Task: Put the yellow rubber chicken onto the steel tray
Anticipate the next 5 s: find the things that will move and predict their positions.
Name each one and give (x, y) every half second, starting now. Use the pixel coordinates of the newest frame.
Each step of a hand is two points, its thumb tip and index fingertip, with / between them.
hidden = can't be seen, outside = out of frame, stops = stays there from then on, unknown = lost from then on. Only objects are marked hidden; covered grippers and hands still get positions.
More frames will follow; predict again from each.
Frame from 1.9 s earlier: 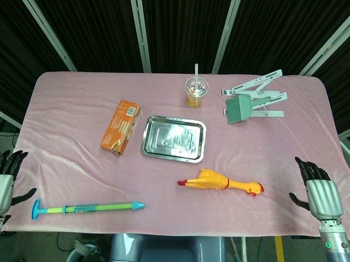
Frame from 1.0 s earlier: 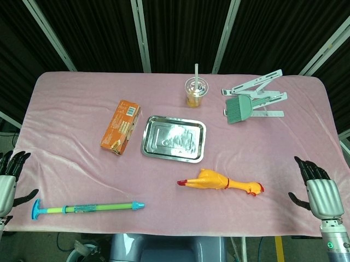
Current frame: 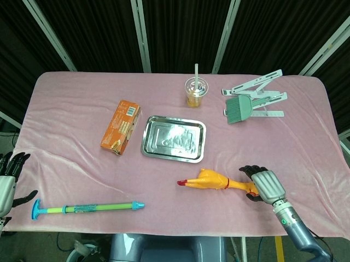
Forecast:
yellow rubber chicken: (219, 182) (219, 182) (218, 183) (217, 184) (207, 183) (194, 179) (186, 170) (182, 172) (183, 172) (181, 171) (183, 166)
left hand: (37, 191)/(30, 154) (37, 191)/(30, 155) (35, 191)/(28, 155) (38, 192)/(31, 156) (64, 183)/(60, 149) (107, 178)/(112, 144) (145, 186)/(159, 150) (168, 185)/(180, 150) (172, 178)/(179, 158) (171, 176)/(177, 159) (169, 176)/(173, 140)
right hand: (247, 195)/(240, 169) (238, 194)/(231, 173) (233, 192)/(231, 180) (232, 192)/(232, 183) (224, 190)/(223, 180) (212, 186)/(212, 176) (204, 177)/(205, 168) (199, 179)/(199, 169) (199, 179)/(200, 169) (198, 178)/(199, 168) (201, 174)/(202, 164)

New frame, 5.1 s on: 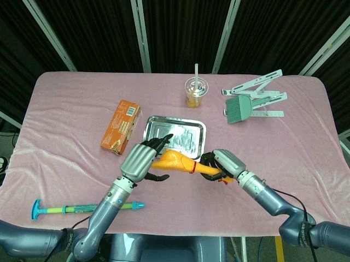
yellow rubber chicken: (183, 165) (184, 165) (187, 165) (188, 166) (191, 165) (194, 157) (183, 147) (174, 140) (174, 136) (177, 138) (178, 140)
left hand: (168, 176)/(173, 135) (170, 171)/(176, 145) (173, 169)/(179, 150) (174, 172)/(178, 152) (170, 177)/(174, 137) (153, 179)/(155, 136) (119, 184)/(115, 141) (107, 183)/(101, 141) (108, 183)/(101, 141) (106, 183)/(100, 141) (87, 177)/(78, 136)
right hand: (201, 174)/(202, 163) (202, 174)/(203, 163) (204, 174)/(205, 164) (206, 175)/(206, 165) (209, 174)/(210, 164) (211, 166)/(212, 157) (200, 157)/(201, 147) (192, 148)/(192, 138) (190, 144)/(192, 135) (191, 146)/(190, 129) (205, 141)/(202, 122)

